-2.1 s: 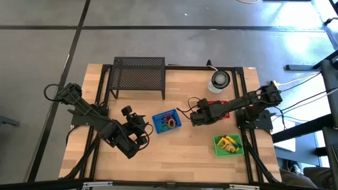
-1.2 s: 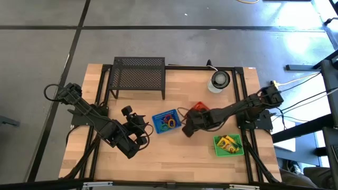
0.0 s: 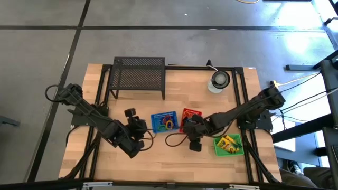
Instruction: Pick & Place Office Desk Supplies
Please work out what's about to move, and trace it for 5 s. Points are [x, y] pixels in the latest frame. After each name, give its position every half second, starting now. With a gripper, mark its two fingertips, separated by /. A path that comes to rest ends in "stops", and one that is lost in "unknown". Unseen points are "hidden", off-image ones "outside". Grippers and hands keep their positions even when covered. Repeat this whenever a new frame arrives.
blue basket with colored rings: [164, 122] [164, 122] [166, 121] [166, 121] [163, 120] [154, 117] [144, 122] stops
robot's left gripper: [145, 120]/[147, 126] [151, 125]/[148, 129] [152, 124]/[150, 126] [155, 123]/[152, 125] [154, 126]/[152, 128] [150, 131]/[149, 131] [146, 137]/[146, 138] [150, 132]/[150, 136] [150, 130]/[150, 134] [147, 130]/[146, 133] [146, 123]/[145, 127]
robot's right gripper: [188, 138]/[188, 133] [189, 134]/[190, 129] [191, 132]/[192, 127] [191, 131]/[192, 127] [191, 132]/[192, 127] [191, 132]/[192, 127] [191, 132]/[192, 127] [196, 132]/[197, 127] [205, 138]/[205, 133] [210, 134]/[208, 129] [210, 133]/[209, 129]

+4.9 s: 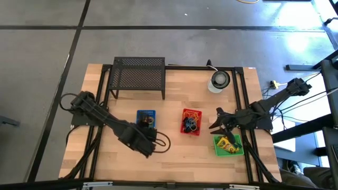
blue basket with colored rings: [146, 122] [146, 122] [146, 122] [146, 122] [145, 123] [154, 130] [166, 118] [145, 84] [127, 70] [124, 71] [121, 71]
robot's left gripper: [147, 126]/[147, 129] [143, 123]/[143, 126] [145, 132]/[145, 138] [143, 134]/[143, 140] [143, 136]/[143, 138] [148, 141]/[148, 141] [160, 130]/[160, 130] [141, 97]/[141, 97] [124, 84]/[124, 84] [119, 86]/[119, 86] [117, 83]/[117, 84]

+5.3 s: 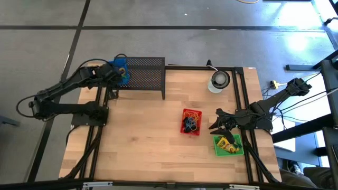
robot's left gripper: [116, 82]/[117, 83] [116, 79]/[117, 83] [116, 75]/[117, 79] [138, 78]/[140, 82] [173, 113]/[173, 120] [178, 127]/[177, 134] [178, 132]/[177, 140] [177, 133]/[177, 141] [176, 133]/[175, 140] [170, 131]/[170, 138] [168, 137]/[168, 144]
robot's right gripper: [210, 134]/[209, 129] [210, 134]/[209, 129] [210, 134]/[209, 129] [210, 133]/[209, 129] [210, 134]/[209, 129] [210, 133]/[209, 129] [209, 130]/[208, 126] [202, 114]/[203, 110] [197, 118]/[198, 114] [193, 133]/[193, 128] [188, 135]/[188, 131]

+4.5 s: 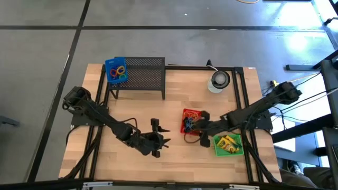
red basket with rubber bands: [191, 122] [190, 122] [190, 121] [180, 120] [171, 118] [162, 117] stops
robot's left gripper: [170, 131]/[170, 138] [168, 137]/[168, 144] [166, 138]/[166, 146] [160, 132]/[162, 140] [157, 128]/[160, 136] [154, 130]/[157, 138] [154, 131]/[157, 138] [154, 133]/[157, 141] [154, 132]/[157, 140] [155, 134]/[157, 142] [155, 135]/[157, 143]
robot's right gripper: [193, 133]/[193, 128] [188, 135]/[188, 131] [189, 134]/[188, 133] [179, 135]/[179, 135] [163, 131]/[163, 131] [163, 131]/[163, 127] [173, 132]/[173, 125] [203, 140]/[203, 134] [214, 147]/[218, 143] [212, 144]/[217, 141] [212, 147]/[216, 143]

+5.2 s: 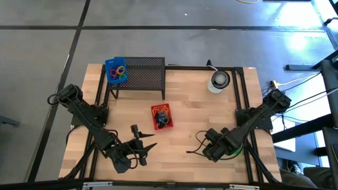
green basket with yellow supplies: [227, 143] [224, 138] [214, 130] [190, 118] [183, 115] stops
robot's right gripper: [210, 146]/[214, 142] [212, 145]/[213, 144] [205, 142]/[206, 141] [185, 130]/[186, 128] [181, 127]/[181, 126] [182, 126]/[182, 124] [192, 129]/[192, 128] [202, 132]/[202, 130] [205, 127]/[205, 125] stops

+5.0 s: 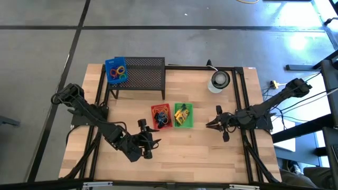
red basket with rubber bands: [162, 117] [162, 117] [162, 117] [162, 117] [163, 117] [160, 110] [155, 97] [150, 85] [146, 79] [143, 75] [140, 73]
robot's left gripper: [160, 131]/[161, 138] [161, 126]/[163, 133] [164, 125]/[165, 132] [164, 126]/[165, 132] [164, 129]/[165, 130] [170, 135]/[170, 135] [172, 126]/[172, 126] [155, 99]/[155, 100] [150, 92]/[150, 92] [147, 84]/[147, 84] [143, 84]/[143, 85]
robot's right gripper: [206, 127]/[206, 125] [206, 121]/[206, 120] [206, 122]/[206, 121] [206, 120]/[206, 119] [206, 117]/[206, 115] stops

